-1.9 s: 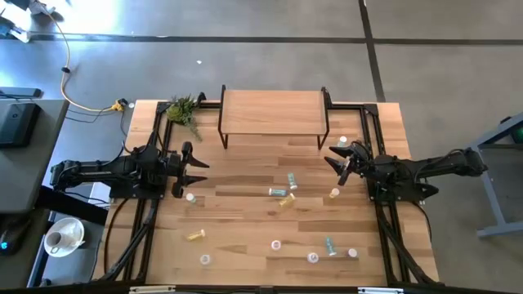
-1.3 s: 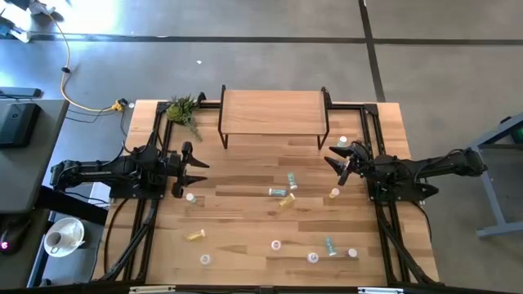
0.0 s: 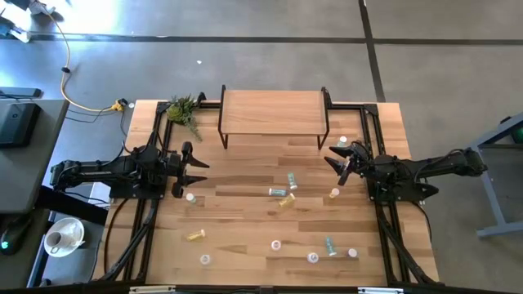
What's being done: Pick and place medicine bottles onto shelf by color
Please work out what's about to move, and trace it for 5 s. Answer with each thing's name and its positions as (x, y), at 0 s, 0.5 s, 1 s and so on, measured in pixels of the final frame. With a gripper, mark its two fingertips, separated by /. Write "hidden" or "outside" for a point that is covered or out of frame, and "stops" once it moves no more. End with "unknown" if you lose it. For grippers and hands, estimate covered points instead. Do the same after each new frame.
robot's left gripper: (210, 169)/(208, 179) (210, 168)/(208, 178) (210, 168)/(208, 178) (210, 163)/(210, 172) (210, 163)/(211, 173) (211, 158)/(211, 169) (198, 157)/(199, 167) (191, 169)/(192, 179) (189, 179)/(193, 189) (188, 184)/(193, 193) (185, 188)/(191, 198)

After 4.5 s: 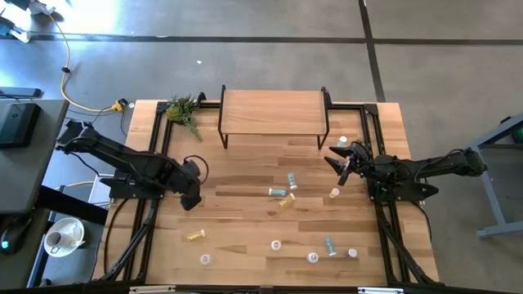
teal medicine bottle with white cap: hidden hidden hidden hidden hidden hidden (223, 159) (223, 111) hidden hidden hidden
robot's left gripper: (188, 184)/(193, 193) (185, 188)/(191, 198) (186, 191)/(193, 201) (187, 192)/(193, 202) (188, 194)/(191, 200) (194, 193)/(196, 199) (215, 162)/(217, 168) (214, 103)/(218, 108) (222, 90)/(226, 94) (226, 91)/(229, 96) (229, 95)/(232, 99)

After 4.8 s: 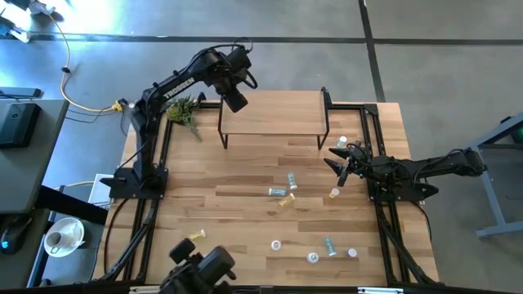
robot's left gripper: (227, 93)/(230, 98) (229, 94)/(232, 99) (228, 94)/(232, 100) (229, 91)/(233, 99) (229, 87)/(234, 95) (241, 82)/(245, 90) (258, 95)/(260, 104) (266, 121)/(266, 130) (273, 138)/(271, 147) (267, 154)/(265, 163) (257, 160)/(255, 169)

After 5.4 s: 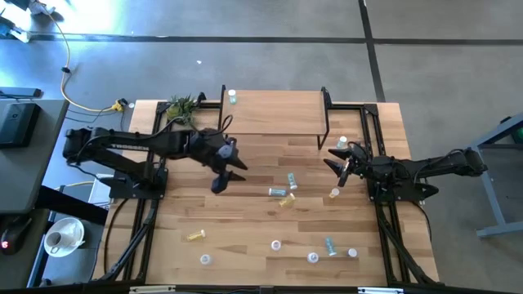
robot's left gripper: (247, 170)/(245, 179) (238, 176)/(236, 186) (230, 170)/(229, 180) stops
robot's right gripper: (323, 159)/(327, 151) (326, 154)/(329, 145) (329, 158)/(332, 148) (329, 176)/(335, 169) (330, 191)/(338, 184) (330, 195)/(340, 189) (330, 197)/(339, 191) (330, 196)/(338, 192) (330, 197)/(334, 194) (312, 188)/(316, 185) (296, 162)/(299, 158)

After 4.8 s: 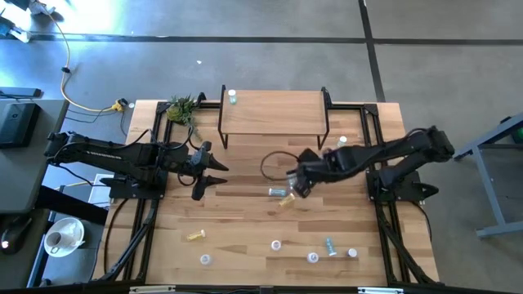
robot's right gripper: (301, 175)/(305, 171) (300, 132)/(304, 129) (321, 88)/(326, 86) (310, 100)/(315, 98) (308, 101)/(313, 99) (307, 104)/(311, 101) (306, 103)/(312, 99) (305, 99)/(311, 95) (309, 97)/(315, 93) (307, 117)/(312, 110) (298, 141)/(302, 132)

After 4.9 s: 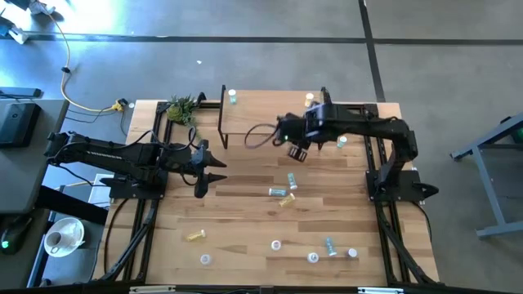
robot's left gripper: (227, 167)/(227, 177) (226, 168)/(226, 178) (226, 174)/(226, 183) (225, 186)/(223, 195) (226, 196)/(222, 206) (227, 200)/(220, 212) (228, 190)/(220, 207) (218, 220)/(209, 236) (211, 239)/(202, 254) (212, 242)/(204, 257) (213, 249)/(206, 264)
robot's right gripper: (299, 136)/(303, 128) (301, 153)/(304, 145) (313, 168)/(317, 161) (314, 170)/(319, 164) (310, 158)/(316, 153) (309, 159)/(315, 153) (309, 159)/(315, 153) (308, 159)/(314, 153) (308, 159)/(314, 153) (306, 159)/(312, 153) (304, 160)/(309, 154)

